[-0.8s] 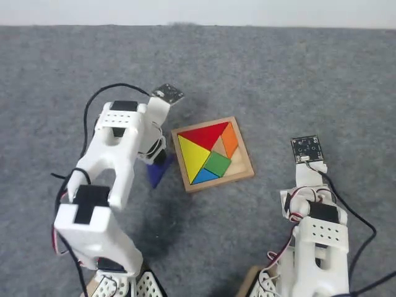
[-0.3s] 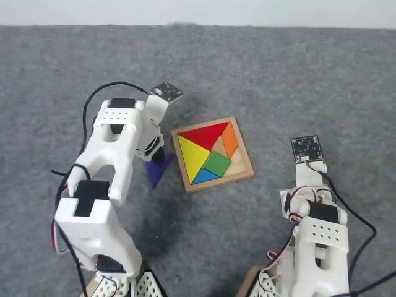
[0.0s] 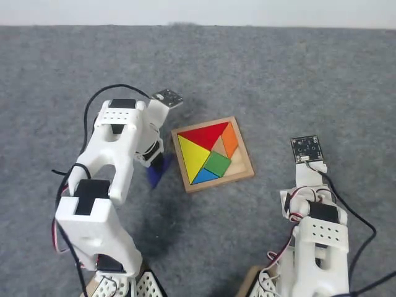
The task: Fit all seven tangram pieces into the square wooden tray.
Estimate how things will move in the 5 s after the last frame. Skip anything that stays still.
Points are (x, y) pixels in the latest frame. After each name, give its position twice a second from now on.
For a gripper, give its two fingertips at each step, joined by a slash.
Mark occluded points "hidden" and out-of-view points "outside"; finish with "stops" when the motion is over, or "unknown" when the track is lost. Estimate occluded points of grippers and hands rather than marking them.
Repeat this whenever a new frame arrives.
purple triangle tangram piece: (158, 168) (155, 165) (157, 163) (169, 150) hidden hidden hidden hidden hidden (235, 166) (235, 166)
left gripper: (146, 158)/(158, 172) (146, 161)/(158, 183) (150, 158)/(159, 171) (162, 146)/(172, 156) (198, 144)/(209, 153) (217, 151)/(227, 160) (229, 158)/(240, 167) (238, 161)/(248, 172) (234, 160)/(245, 170) (230, 160)/(241, 171) (227, 158)/(239, 169)

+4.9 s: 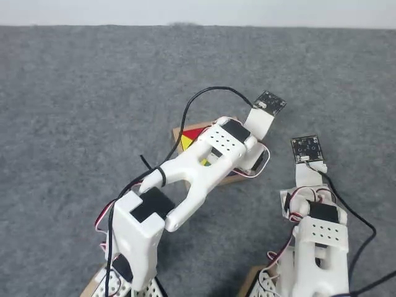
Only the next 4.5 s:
left gripper: (230, 160)/(241, 171) (218, 149)/(232, 160) (207, 138)/(223, 148) (196, 127)/(214, 137) (163, 151)/(177, 157) (131, 175)/(141, 178) (120, 187)/(128, 188) (123, 191)/(131, 192) stops
right gripper: (301, 185)/(309, 184) (301, 185)/(309, 184) (301, 185)/(309, 184) (301, 185)/(309, 184) (300, 187)/(308, 186) (299, 188)/(307, 187) (300, 192)/(308, 192) (303, 198)/(311, 198) stops

